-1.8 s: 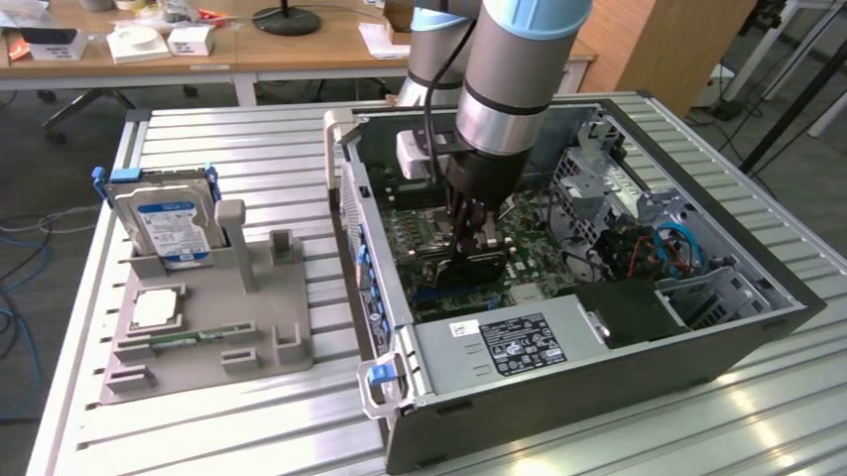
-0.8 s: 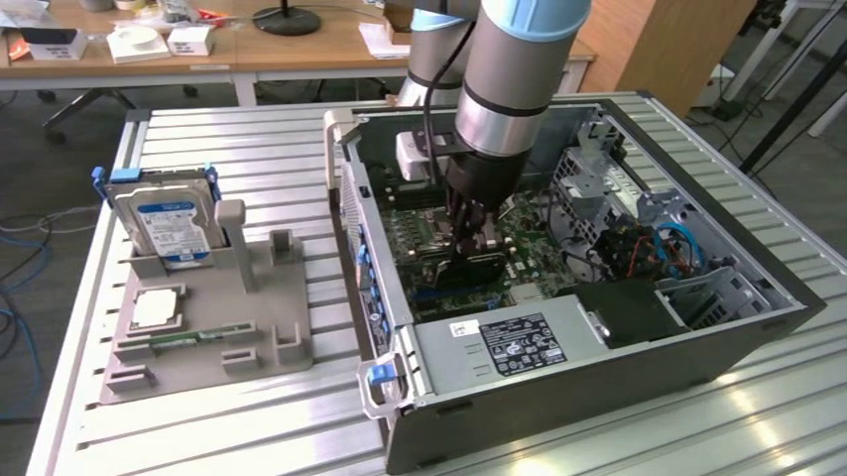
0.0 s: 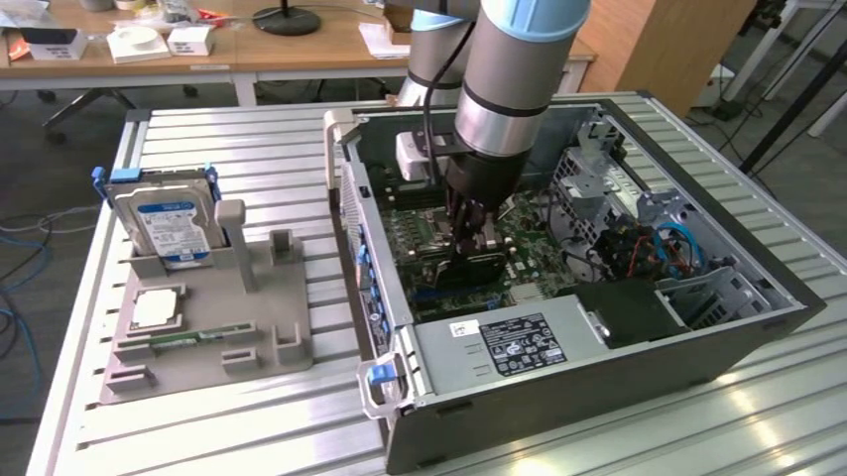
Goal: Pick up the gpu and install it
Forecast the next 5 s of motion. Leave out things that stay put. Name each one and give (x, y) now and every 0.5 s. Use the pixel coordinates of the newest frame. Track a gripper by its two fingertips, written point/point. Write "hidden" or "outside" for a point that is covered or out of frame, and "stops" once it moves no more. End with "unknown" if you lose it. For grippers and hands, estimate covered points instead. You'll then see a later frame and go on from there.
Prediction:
black robot gripper: (461, 259)/(459, 254) (461, 259)/(459, 254) (461, 259)/(459, 254) (461, 258)/(459, 253) (461, 257)/(459, 251) (462, 249)/(461, 244) (464, 241)/(463, 236) (467, 232)/(466, 226) (468, 223)/(467, 218) (470, 218)/(469, 213) (472, 213)/(470, 207)

